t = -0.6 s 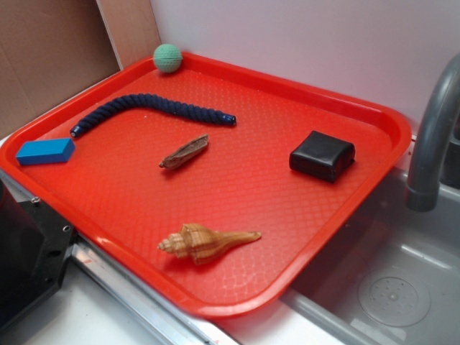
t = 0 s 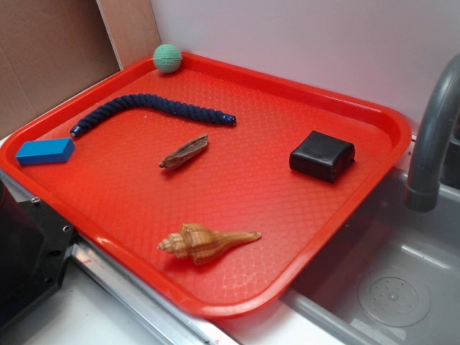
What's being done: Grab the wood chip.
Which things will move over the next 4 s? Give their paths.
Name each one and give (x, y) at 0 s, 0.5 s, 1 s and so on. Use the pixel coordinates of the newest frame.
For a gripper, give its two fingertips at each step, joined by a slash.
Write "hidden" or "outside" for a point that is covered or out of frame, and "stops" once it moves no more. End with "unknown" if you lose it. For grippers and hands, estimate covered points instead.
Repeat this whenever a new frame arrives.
brown wood chip: (185, 152) (185, 152) (185, 152) (185, 152) (185, 152) (179, 149) (168, 144) (165, 117) (165, 76)
robot's right gripper: outside outside (180, 47)/(241, 60) (160, 71)/(208, 83) (173, 107)/(218, 124) (165, 143)/(207, 166) (160, 141)/(184, 155) (161, 135)/(176, 142) (164, 80)/(181, 87)

